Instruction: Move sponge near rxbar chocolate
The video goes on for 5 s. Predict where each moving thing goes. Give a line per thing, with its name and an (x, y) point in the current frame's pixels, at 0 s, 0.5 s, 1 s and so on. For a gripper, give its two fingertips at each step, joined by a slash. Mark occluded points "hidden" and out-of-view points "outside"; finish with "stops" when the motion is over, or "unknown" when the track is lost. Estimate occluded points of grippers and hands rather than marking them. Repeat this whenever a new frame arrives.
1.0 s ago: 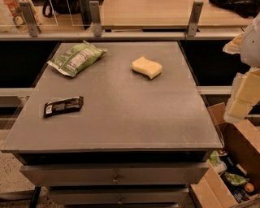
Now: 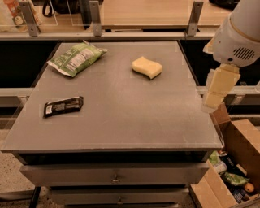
yellow sponge: (147, 67) (147, 67) (147, 67) (147, 67) (146, 67) (145, 68) (143, 70) (141, 71) (136, 70) (126, 80) (116, 89)
robot gripper: (207, 110)/(204, 50) (186, 98)/(186, 48) (161, 91)/(167, 50) (154, 89)/(162, 53) (148, 88)/(157, 56) (143, 85)/(152, 62) (145, 83)/(150, 67) (145, 83)/(150, 69) (143, 84)/(147, 68) (136, 92)/(138, 77) (127, 101)/(127, 85)

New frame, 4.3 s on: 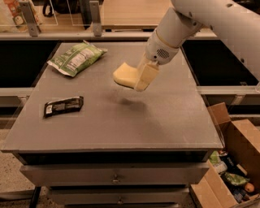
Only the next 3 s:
yellow sponge: (130, 77) (119, 86) (109, 95) (100, 102) (95, 104) stops
robot gripper: (139, 89)/(142, 74) (130, 98)/(131, 82) (121, 106)/(120, 90) (113, 113)/(110, 96) (108, 114)/(105, 97) (107, 114)/(103, 91) (111, 119)/(102, 79)

